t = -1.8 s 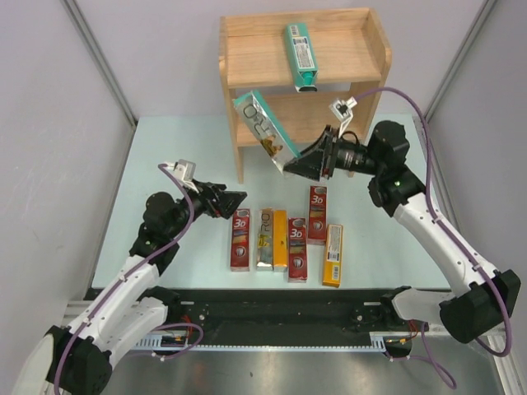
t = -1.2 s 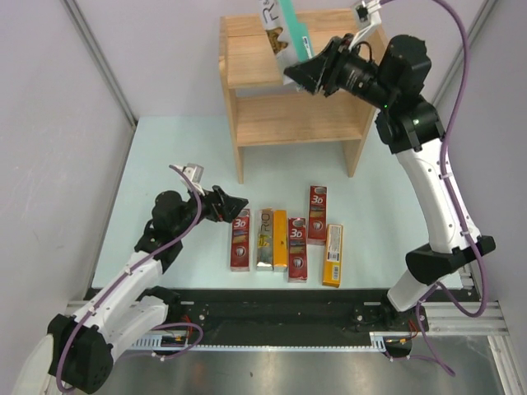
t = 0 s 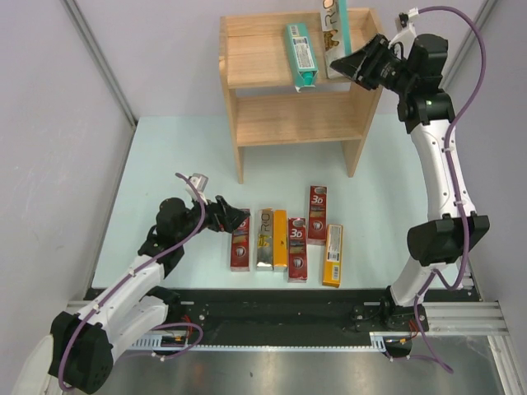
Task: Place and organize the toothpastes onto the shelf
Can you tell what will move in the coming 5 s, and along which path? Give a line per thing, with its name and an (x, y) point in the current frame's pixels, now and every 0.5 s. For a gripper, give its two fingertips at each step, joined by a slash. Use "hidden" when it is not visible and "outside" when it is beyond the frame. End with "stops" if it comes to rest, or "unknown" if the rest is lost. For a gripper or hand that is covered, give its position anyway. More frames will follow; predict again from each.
silver and teal toothpaste box: (335, 31) (325, 35) (318, 45) (322, 50) stops
red toothpaste box: (240, 239) (240, 239) (240, 239) (240, 239) (240, 239) (240, 239) (240, 239) (240, 239) (239, 239) (238, 232) (229, 197)
robot's left gripper: (230, 208)/(248, 212) (231, 208)/(249, 213) (231, 208)/(249, 213) (231, 208)/(249, 213) (231, 208)/(249, 213) (231, 212)/(251, 215) (229, 215)/(254, 216) (226, 224)/(250, 224) (236, 226)/(251, 227) (232, 220)/(246, 220) (223, 183)/(236, 180)
robot's right gripper: (332, 65)/(339, 69) (322, 65)/(327, 70) (320, 63)/(328, 70) (325, 61)/(338, 71) (340, 74)/(360, 85) (336, 93)/(358, 102) (307, 152)/(332, 156) (303, 185)/(328, 187) (288, 198)/(313, 196) (274, 173)/(293, 174) (240, 203)/(261, 202)

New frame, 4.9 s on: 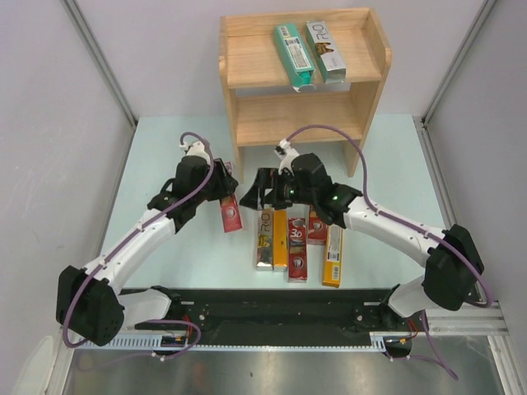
red toothpaste box: (228, 197) (233, 190) (238, 183) (240, 182) (242, 182) (246, 182) (273, 156) (280, 136) (274, 123) (267, 111) (265, 116)
robot's left gripper: (223, 185)/(236, 182) (226, 174)/(238, 170) (227, 170)/(240, 164) (231, 170)/(243, 165) (232, 170)/(247, 163) (212, 167)/(235, 159) (198, 178)/(223, 170) (201, 187)/(225, 180) (201, 193)/(225, 186) (202, 198)/(225, 190) (202, 199)/(226, 192)
robot's right gripper: (242, 201)/(262, 200) (232, 215)/(254, 212) (243, 216)/(256, 215) (243, 212)/(260, 210) (248, 215)/(257, 213) (253, 213)/(262, 211) (277, 187)/(285, 188) (280, 163)/(283, 167) (270, 142)/(271, 147) (266, 136)/(268, 142) (265, 131)/(267, 141)

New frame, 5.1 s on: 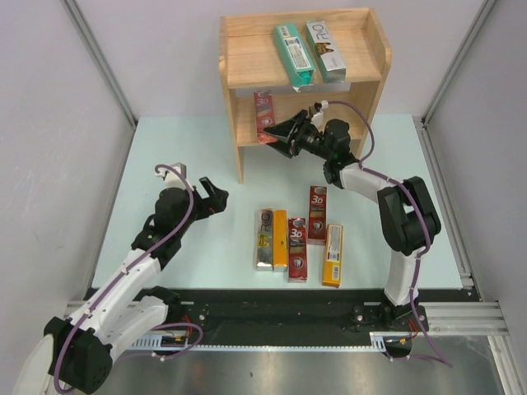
robot's left gripper: (202, 199)/(226, 192) (203, 202)/(226, 194) (204, 203)/(227, 196) (212, 203)/(234, 197) (244, 220)/(267, 220) (253, 224)/(276, 224) (248, 221)/(271, 220) (251, 221)/(274, 220) (262, 216)/(283, 216) (248, 212)/(272, 211) (250, 221)/(272, 222)
robot's right gripper: (265, 130)/(267, 141) (261, 134)/(268, 146) (262, 142)/(272, 154) (271, 154)/(284, 164) (283, 177)/(302, 182) (292, 193)/(314, 196) (296, 198)/(317, 202) (301, 198)/(322, 202) (305, 197)/(326, 201) (304, 201)/(325, 205) (304, 202)/(325, 206)

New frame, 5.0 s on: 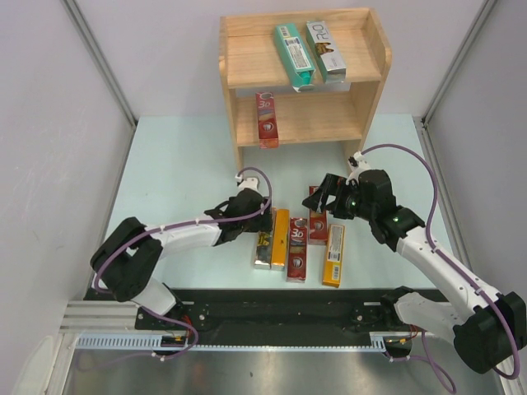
red toothpaste box: (318, 215) (322, 215) (323, 215) (323, 215) (323, 215) (321, 214) (323, 215) (311, 213) (305, 214) (303, 214) (295, 211)
silver and yellow toothpaste box: (264, 239) (264, 239) (260, 236) (254, 233) stops
robot's left gripper: (250, 221)/(272, 222) (259, 223)/(281, 225) (262, 224)/(276, 226) (245, 215)/(264, 216) (244, 210)/(269, 212) (245, 212)/(270, 213) (250, 207)/(275, 208) (268, 205)/(289, 208) (283, 205)/(301, 208) (286, 209)/(302, 209) (297, 210)/(304, 210)
robot's right gripper: (304, 202)/(325, 206) (306, 203)/(327, 208) (306, 207)/(327, 211) (305, 214)/(328, 218) (316, 218)/(341, 222) (313, 216)/(332, 218) (313, 216)/(330, 217) (305, 216)/(321, 214) (295, 222)/(311, 218) (295, 221)/(311, 217) (289, 222)/(305, 218)

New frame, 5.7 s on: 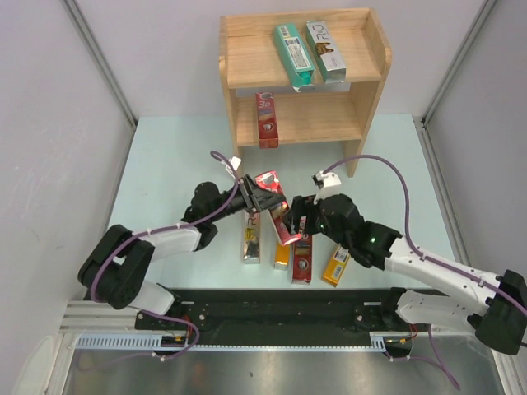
red toothpaste box: (278, 207) (272, 201) (273, 194) (274, 187) (278, 186) (302, 168) (304, 148) (293, 128) (291, 117) (291, 110) (289, 114)
robot's left gripper: (281, 198)/(285, 197) (278, 185)/(280, 186) (282, 172)/(281, 172) (283, 174)/(282, 174) (283, 173)/(281, 172) (246, 159)/(258, 159) (225, 181)/(245, 180) (225, 199)/(244, 198) (225, 212)/(243, 210) (225, 223)/(243, 220) (225, 224)/(243, 221)
robot's right gripper: (283, 217)/(305, 212) (278, 218)/(290, 211) (282, 224)/(293, 217) (282, 218)/(289, 212) (286, 216)/(290, 213) (306, 194)/(310, 195) (310, 162)/(314, 164) (295, 152)/(300, 155) (292, 141)/(296, 144) (291, 131)/(295, 134) (285, 130)/(295, 137)

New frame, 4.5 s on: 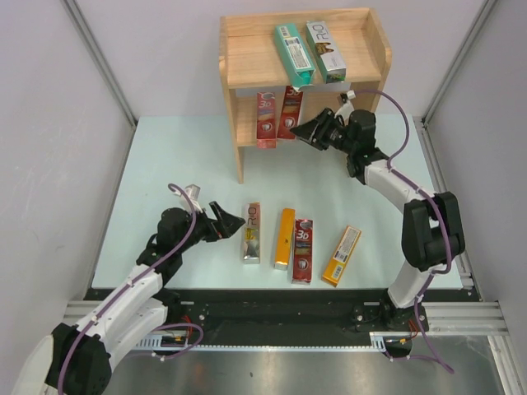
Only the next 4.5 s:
red toothpaste box: (302, 251) (302, 251) (302, 251) (302, 251) (302, 251) (302, 251) (303, 251) (303, 251) (298, 249) (276, 227)
robot's left gripper: (225, 223)/(243, 220) (225, 224)/(243, 221) (225, 225)/(243, 221) (232, 222)/(251, 220) (284, 227)/(306, 234) (294, 234)/(317, 241) (293, 232)/(318, 237) (297, 235)/(321, 242) (300, 237)/(316, 243) (274, 208)/(288, 209)
robot's right gripper: (291, 131)/(295, 134) (285, 130)/(295, 137) (283, 130)/(301, 138) (301, 144)/(321, 151) (325, 164)/(347, 170) (333, 180)/(356, 187) (334, 182)/(356, 189) (333, 184)/(356, 190) (332, 184)/(355, 190) (328, 184)/(350, 189)

